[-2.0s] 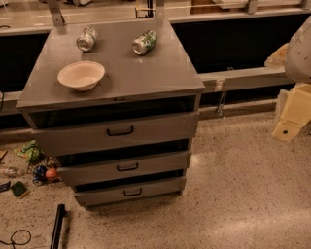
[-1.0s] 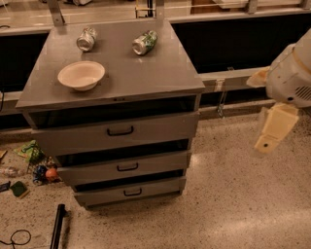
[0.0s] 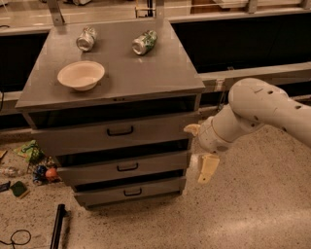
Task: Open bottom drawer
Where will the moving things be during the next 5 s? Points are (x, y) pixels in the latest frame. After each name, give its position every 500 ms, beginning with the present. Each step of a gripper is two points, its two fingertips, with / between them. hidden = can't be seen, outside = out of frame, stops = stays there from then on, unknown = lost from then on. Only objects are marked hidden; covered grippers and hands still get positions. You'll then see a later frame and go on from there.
robot gripper: (185, 129)/(202, 182) (181, 131)/(194, 183) (178, 133)/(187, 183) (171, 145)/(178, 190) (167, 158)/(173, 200) (166, 162)/(172, 204) (160, 168)/(165, 208) (151, 174)/(159, 212) (148, 177)/(156, 213) (149, 176)/(155, 212) (151, 176)/(155, 211)

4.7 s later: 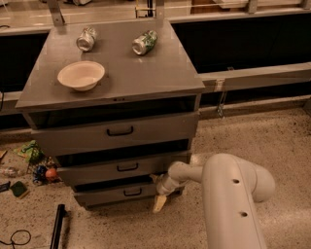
grey drawer with black handle: (130, 190) (130, 190) (130, 190) (130, 192) (131, 197) (131, 198) (131, 200) stops
robot gripper: (150, 176)/(155, 212) (151, 176)/(156, 210) (152, 177)/(154, 205) (152, 182)/(153, 201) (155, 194)/(155, 201) (155, 195)/(156, 204) (155, 198)/(156, 209) (155, 198)/(157, 215) (156, 196)/(157, 209) (156, 195)/(156, 198) (154, 191)/(155, 194)

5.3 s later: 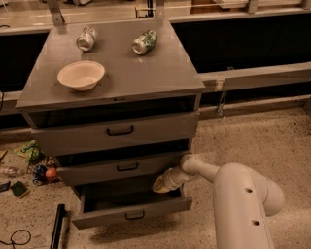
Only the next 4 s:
grey drawer with black handle: (132, 201) (132, 201) (132, 201) (132, 204) (133, 206) (132, 210) (133, 213) stops
robot gripper: (153, 188)/(154, 191) (149, 192)/(150, 194) (145, 198)/(147, 200) (144, 203)/(146, 205) (145, 206)/(146, 209) (147, 211)/(149, 213) (147, 217)/(149, 220) (148, 210)/(149, 213) (149, 203)/(150, 206)

